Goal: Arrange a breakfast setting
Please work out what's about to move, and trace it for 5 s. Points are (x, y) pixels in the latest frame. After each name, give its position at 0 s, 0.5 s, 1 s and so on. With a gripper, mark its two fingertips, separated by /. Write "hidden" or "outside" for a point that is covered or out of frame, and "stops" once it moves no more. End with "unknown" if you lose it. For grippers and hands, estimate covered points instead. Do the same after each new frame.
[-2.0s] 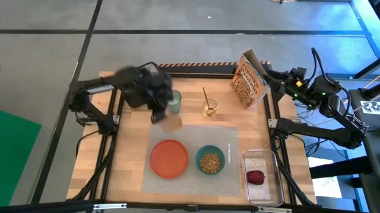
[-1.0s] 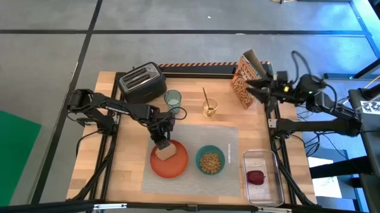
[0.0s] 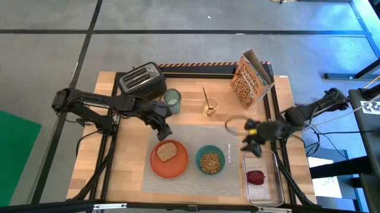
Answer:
dark red apple: (255, 177) (255, 177) (255, 176) (255, 175) (250, 157) (227, 136) (211, 118) (204, 107) stops
robot's left gripper: (170, 130)/(172, 134) (181, 124)/(182, 129) (180, 124)/(183, 132) (180, 127)/(182, 135) (187, 123)/(188, 134) (198, 114)/(196, 130) (212, 126)/(210, 136) (211, 122)/(210, 127) (209, 116)/(208, 120) (210, 114)/(209, 116) (210, 114)/(210, 115)
robot's right gripper: (241, 151)/(243, 143) (260, 178)/(260, 167) (258, 183)/(259, 168) (256, 179)/(257, 168) (252, 170)/(256, 160) (222, 140)/(226, 140) (204, 107)/(204, 113) (204, 104)/(201, 111) (204, 105)/(201, 113) stops

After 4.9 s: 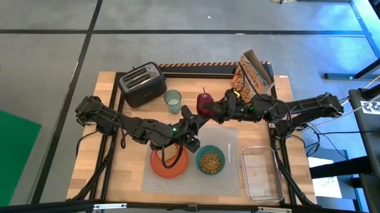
dark red apple: (205, 105) (205, 103) (190, 116) (178, 146) (175, 163) (173, 163) stops
robot's left gripper: (210, 115)/(210, 115) (209, 113)/(209, 113) (193, 112)/(194, 112) (178, 154)/(178, 154) (177, 160)/(177, 160) (175, 162)/(176, 162) (174, 162)/(175, 164) (173, 156)/(174, 163) (173, 109)/(176, 115) (172, 86)/(174, 91) (174, 89)/(175, 94)
robot's right gripper: (203, 107)/(201, 112) (203, 108)/(201, 111) (217, 101)/(213, 101) (231, 105)/(224, 99) (227, 109)/(221, 103) (226, 110)/(221, 104) (223, 111)/(220, 105) (220, 115)/(222, 108) (217, 115)/(222, 110) stops

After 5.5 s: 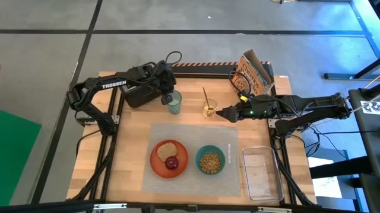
green cup: (173, 102) (175, 110) (174, 125) stops
gold spoon: (207, 101) (207, 101) (207, 101) (207, 101) (207, 101) (207, 101) (207, 102) (205, 101) (202, 97) (195, 91) (193, 94)
robot's left gripper: (173, 92)/(173, 93) (176, 103)/(176, 103) (175, 117)/(175, 117) (175, 115)/(175, 119) (173, 98)/(174, 104) (171, 93)/(173, 100) (171, 94)/(173, 100) (171, 94)/(173, 100) (171, 94)/(173, 100) (172, 90)/(175, 96) (182, 92)/(183, 99)
robot's right gripper: (217, 112)/(223, 110) (218, 114)/(226, 110) (218, 113)/(225, 110) (208, 112)/(218, 107) (205, 104)/(214, 99) (203, 96)/(209, 93) (203, 93)/(205, 91) (203, 92)/(204, 92) (201, 84)/(202, 84) (199, 69)/(199, 69) (197, 71)/(197, 71)

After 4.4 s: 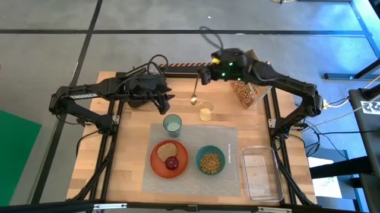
gold spoon: (195, 90) (194, 93) (194, 96) (194, 95) (191, 92) (185, 83) (171, 97) (175, 116) (183, 135) (184, 140) (184, 144)
robot's left gripper: (172, 90)/(175, 96) (181, 93)/(182, 101) (185, 91)/(186, 96) (197, 98)/(197, 101) (196, 93)/(196, 93) (192, 88)/(192, 89) (188, 102)/(188, 102) (190, 131)/(189, 131) (187, 144)/(186, 144) (182, 147)/(181, 147) (184, 155)/(183, 155)
robot's right gripper: (198, 71)/(198, 71) (198, 70)/(198, 70) (197, 75)/(197, 75) (196, 73)/(196, 73) (196, 70)/(196, 70) (203, 68)/(202, 66) (222, 71)/(220, 64) (193, 107)/(190, 97) (195, 121)/(192, 113) (201, 122)/(199, 115) (205, 131)/(202, 125)

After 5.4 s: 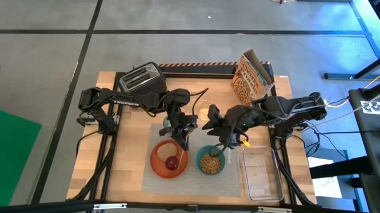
gold spoon: (185, 148) (194, 143) (203, 138) (206, 136) (209, 135) (221, 125) (231, 127) (233, 140) (233, 141) (232, 144) (231, 147)
robot's left gripper: (187, 151)/(186, 151) (196, 145)/(195, 145) (204, 138)/(203, 139) (208, 136)/(207, 136) (209, 135)/(208, 137) (212, 112)/(209, 119) (211, 128)/(210, 135) (208, 145)/(208, 151) (206, 141)/(206, 147) (202, 144)/(202, 148) (203, 145)/(203, 145)
robot's right gripper: (209, 134)/(204, 129) (217, 130)/(215, 123) (211, 143)/(209, 137) (208, 145)/(206, 140) (208, 146)/(208, 145) (214, 131)/(214, 131) (230, 140)/(230, 139) (231, 150)/(231, 149) (230, 151)/(230, 151) (229, 153)/(229, 153) (228, 155)/(228, 155)

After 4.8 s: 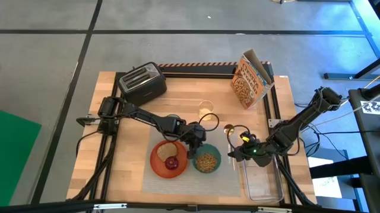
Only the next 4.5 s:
gold spoon: (232, 146) (230, 149) (228, 154) (226, 154) (226, 150) (226, 150) (225, 149) (225, 149) (225, 149) (224, 142)
robot's left gripper: (203, 144)/(203, 146) (203, 143)/(203, 145) (203, 141)/(203, 143) (212, 134)/(212, 135) (218, 131)/(217, 133) (221, 130)/(221, 134) (222, 131)/(222, 131) (222, 131)/(221, 133) (220, 131)/(219, 132) (219, 128)/(219, 128)
robot's right gripper: (228, 154)/(228, 154) (227, 157)/(227, 157) (224, 163)/(224, 163) (223, 163)/(223, 163) (224, 158)/(224, 158) (224, 158)/(224, 158) (225, 157)/(225, 157) (225, 156)/(225, 156) (225, 156)/(225, 155) (228, 152)/(232, 149)

